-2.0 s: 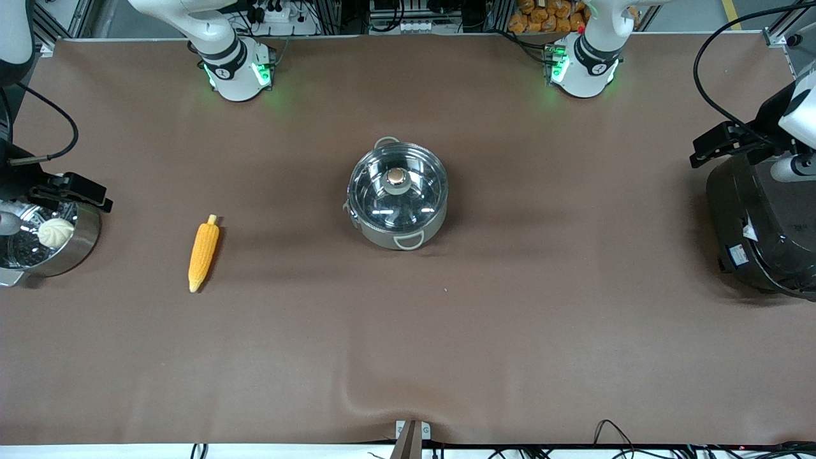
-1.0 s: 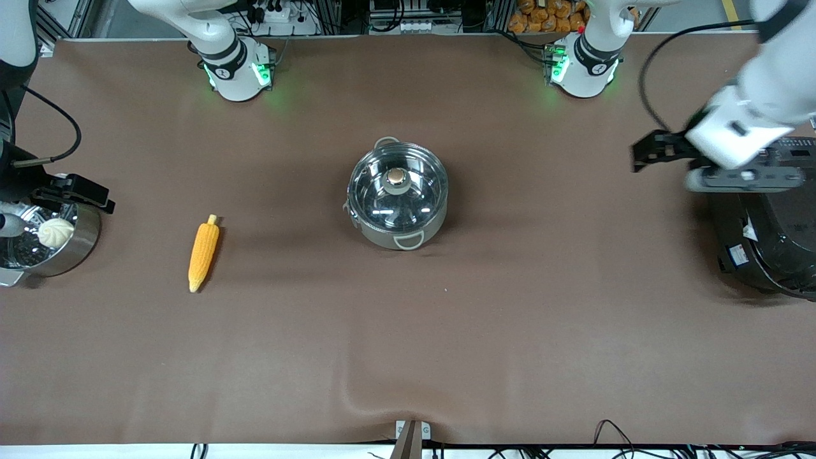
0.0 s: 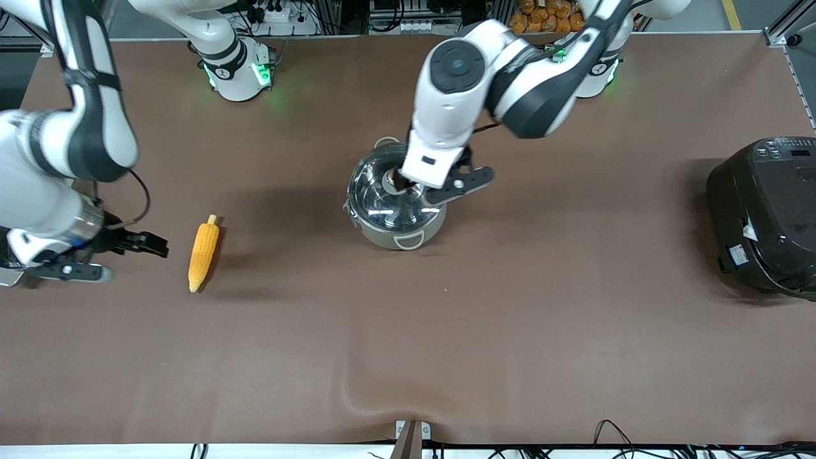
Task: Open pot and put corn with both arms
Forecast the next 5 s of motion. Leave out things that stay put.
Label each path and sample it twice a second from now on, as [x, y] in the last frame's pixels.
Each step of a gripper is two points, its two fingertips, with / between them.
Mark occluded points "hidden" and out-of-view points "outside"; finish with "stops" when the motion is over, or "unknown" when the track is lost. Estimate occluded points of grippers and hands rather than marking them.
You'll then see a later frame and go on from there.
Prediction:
yellow corn cob: [203, 254] [203, 254] [203, 254] [203, 254] [203, 254] [205, 255] [199, 254] [232, 234] [287, 208] [342, 194] [385, 190]
glass pot lid with knob: [398, 185] [398, 185] [398, 185] [398, 185] [398, 185] [404, 185] [491, 214] [574, 225] [607, 229] [602, 227] [594, 224]
robot's left gripper: [409, 189]/[448, 174] [383, 197]/[413, 181] [380, 191]/[407, 177] [384, 189]/[407, 176] [388, 187]/[405, 177] [395, 184]/[412, 173] [480, 210]/[498, 197] [570, 229]/[588, 219] [612, 231]/[628, 224] [599, 225]/[614, 219] [592, 227]/[609, 219]
robot's right gripper: [123, 250]/[163, 253] [166, 261]/[200, 263] [180, 260]/[213, 262] [178, 261]/[211, 261] [189, 261]/[219, 260] [199, 262]/[213, 262] [196, 261]/[208, 261] [210, 247]/[224, 247] [287, 217]/[301, 218] [354, 188]/[369, 190] [377, 194]/[391, 195]

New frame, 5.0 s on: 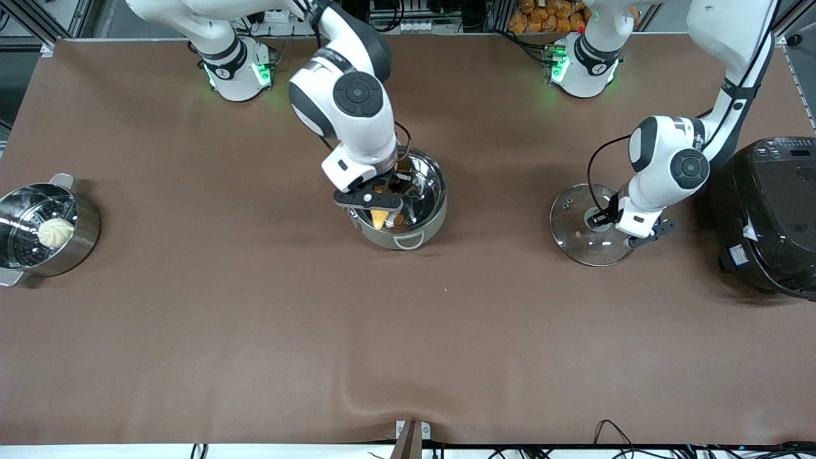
yellow corn cob: [384, 190] [398, 186] stops
robot's left gripper: [593, 226]/[608, 219] [602, 242]/[632, 228] [650, 234]/[687, 216] [682, 209]/[724, 190] [691, 193]/[740, 183] [685, 181]/[736, 172] [693, 181]/[744, 172] [698, 180]/[750, 172] [695, 179]/[747, 172] stops
robot's right gripper: [376, 194]/[390, 195] [391, 187]/[404, 188] [395, 188]/[408, 189] [388, 190]/[411, 191] [379, 199]/[414, 202] [334, 205]/[375, 212] [214, 202]/[261, 207] [88, 187]/[140, 189] [28, 186]/[82, 184] [19, 185]/[73, 183] [35, 178]/[87, 176]

